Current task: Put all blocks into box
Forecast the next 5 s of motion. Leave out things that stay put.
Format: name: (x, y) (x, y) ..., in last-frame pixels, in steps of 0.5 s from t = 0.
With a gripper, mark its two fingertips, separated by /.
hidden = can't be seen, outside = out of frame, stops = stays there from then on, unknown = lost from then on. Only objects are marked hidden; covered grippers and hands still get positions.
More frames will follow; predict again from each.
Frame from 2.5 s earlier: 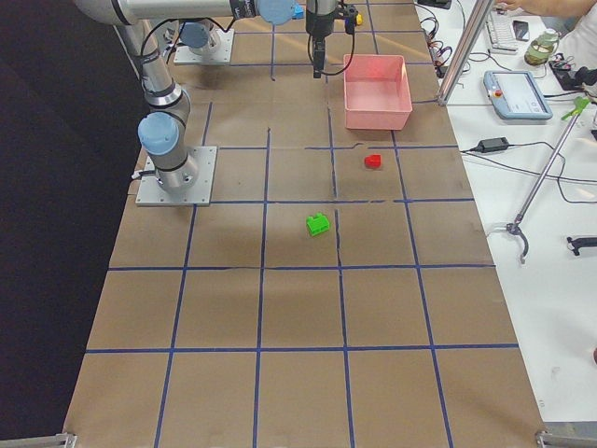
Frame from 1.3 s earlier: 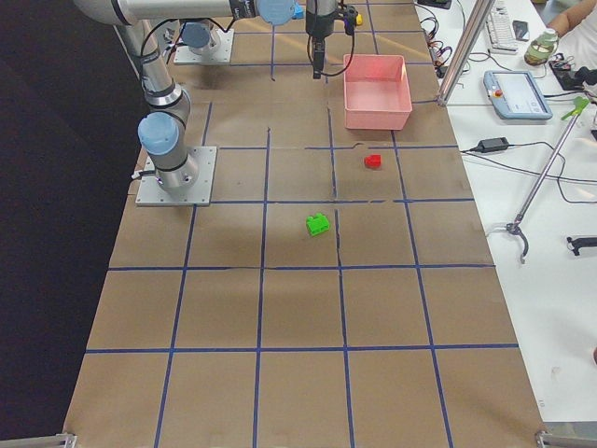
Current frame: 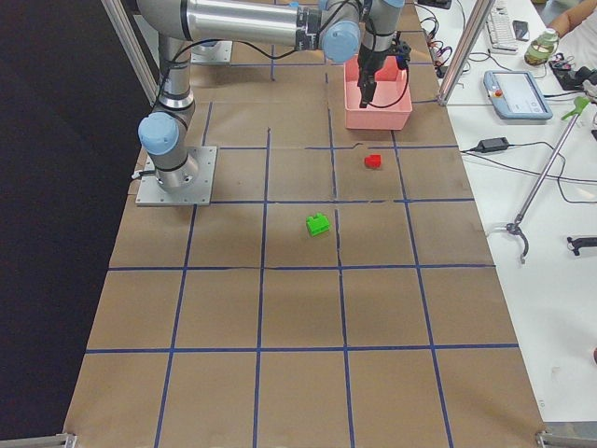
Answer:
red block: (373, 161) (373, 161) (373, 161) (373, 161) (373, 161) (373, 161) (373, 161) (372, 143) (368, 129) (362, 118) (359, 111)
yellow block: hidden hidden (354, 20) (354, 20) (359, 25) (366, 37) (374, 49) (370, 75) (367, 85) stops
robot's left gripper: (355, 0)/(360, 10) (354, 12)/(359, 22) (353, 17)/(358, 26) (353, 20)/(356, 27) (355, 14)/(358, 20) (371, 23)/(371, 31) (374, 46)/(370, 54) (370, 66)/(366, 74) (366, 79)/(365, 88) (367, 76)/(364, 90) (368, 48)/(366, 62)
robot's right gripper: (361, 89)/(363, 108) (374, 114)/(378, 134) (375, 137)/(378, 156) (374, 149)/(377, 168) (374, 153)/(377, 171) (375, 157)/(376, 170) (376, 159)/(377, 167) (379, 145)/(380, 153) (369, 122)/(370, 130) (364, 114)/(365, 121) (364, 112)/(365, 119)

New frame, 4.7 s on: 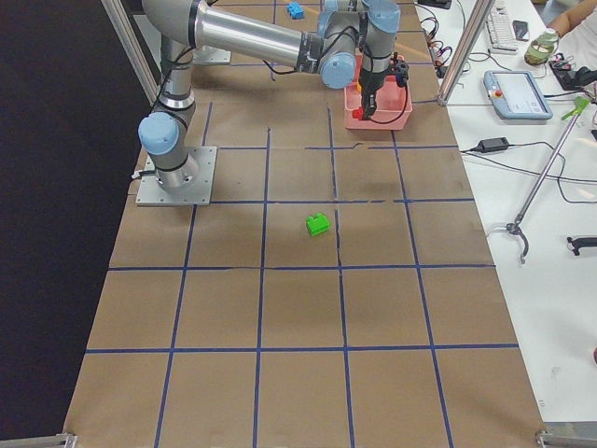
red block: (359, 114) (358, 108) (357, 99) (355, 87) (357, 95) (359, 103) (360, 108) stops
robot's left gripper: (368, 69)/(366, 83) (364, 29)/(363, 43) outside/(348, 5) outside outside (302, 1)/(289, 6) (302, 7)/(289, 13) (300, 9)/(287, 14) (298, 11)/(290, 15) (303, 6)/(294, 10) outside
robot's right gripper: (364, 113)/(365, 120) (364, 110)/(365, 118) (362, 94)/(362, 100) (359, 86)/(359, 93) (359, 98)/(358, 104) (358, 104)/(358, 110) (363, 101)/(362, 111) (368, 87)/(367, 102) (375, 93)/(376, 111) (366, 135)/(372, 156) (326, 174)/(338, 198)

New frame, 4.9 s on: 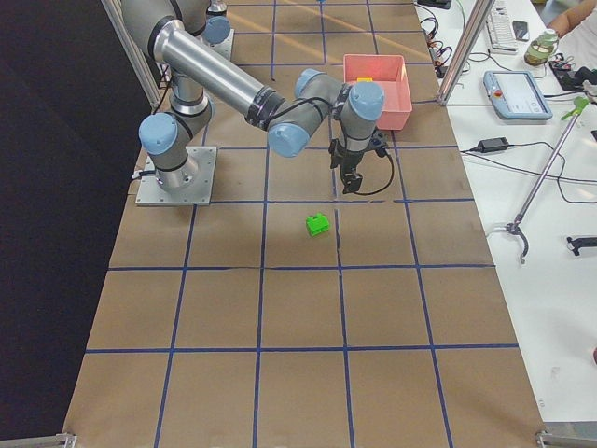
green block: (318, 224) (318, 224) (318, 224) (318, 224) (318, 224) (318, 224) (319, 224) (320, 223) (327, 214) (346, 182) (364, 151)
blue block: hidden hidden (369, 26) (373, 48) (376, 71) (378, 85) (378, 93) (378, 95) (379, 96) hidden hidden
robot's left gripper: outside outside/(339, 2) (375, 26)/(365, 31) (386, 51)/(374, 56) (383, 73)/(371, 78) (379, 81)/(367, 85) (382, 69)/(364, 75) (373, 30)/(356, 36) outside/(341, 4) outside outside
robot's right gripper: (335, 168)/(346, 191) (307, 188)/(321, 211) (311, 204)/(325, 225) (313, 210)/(326, 231) (310, 212)/(323, 233) (310, 214)/(322, 234) (311, 215)/(322, 234) (312, 218)/(321, 231) (321, 214)/(329, 228) (341, 189)/(350, 203) (363, 143)/(371, 156)

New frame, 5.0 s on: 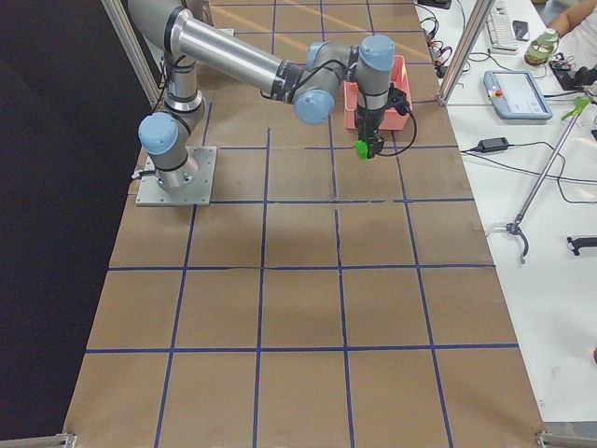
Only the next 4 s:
green block: (366, 148) (372, 130) (379, 112) (383, 100) (382, 104) (382, 109) stops
robot's right gripper: (365, 139)/(372, 152) (379, 100)/(386, 112) (386, 82)/(390, 93) (383, 99)/(384, 109) (381, 103)/(382, 114) (381, 99)/(382, 114) (383, 90)/(385, 106) (380, 76)/(382, 93) (357, 76)/(360, 94)

